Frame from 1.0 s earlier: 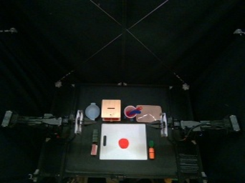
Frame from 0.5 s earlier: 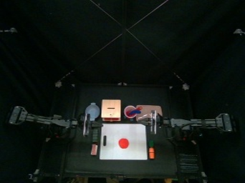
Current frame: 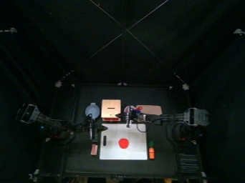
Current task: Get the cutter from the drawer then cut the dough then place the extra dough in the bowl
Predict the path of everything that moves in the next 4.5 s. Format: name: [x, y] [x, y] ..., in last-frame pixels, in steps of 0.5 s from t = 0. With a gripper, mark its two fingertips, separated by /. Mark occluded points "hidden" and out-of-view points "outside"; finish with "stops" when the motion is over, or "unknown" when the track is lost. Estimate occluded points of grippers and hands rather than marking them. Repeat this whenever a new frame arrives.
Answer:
wooden drawer with red front: [111, 115] [111, 115] [111, 115] [111, 115] [111, 115] [111, 115] [111, 116] [111, 117] [111, 120] [113, 123]
left gripper: [108, 128]/[108, 129] [112, 126]/[112, 127] [112, 124]/[113, 125] [111, 122]/[113, 124] [111, 121]/[114, 122] [112, 121]/[113, 122] [112, 122]/[113, 123] [113, 123]/[114, 124] [113, 127]/[114, 128] [114, 131]/[115, 131]
right gripper: [115, 116]/[115, 115] [107, 111]/[108, 109] stops

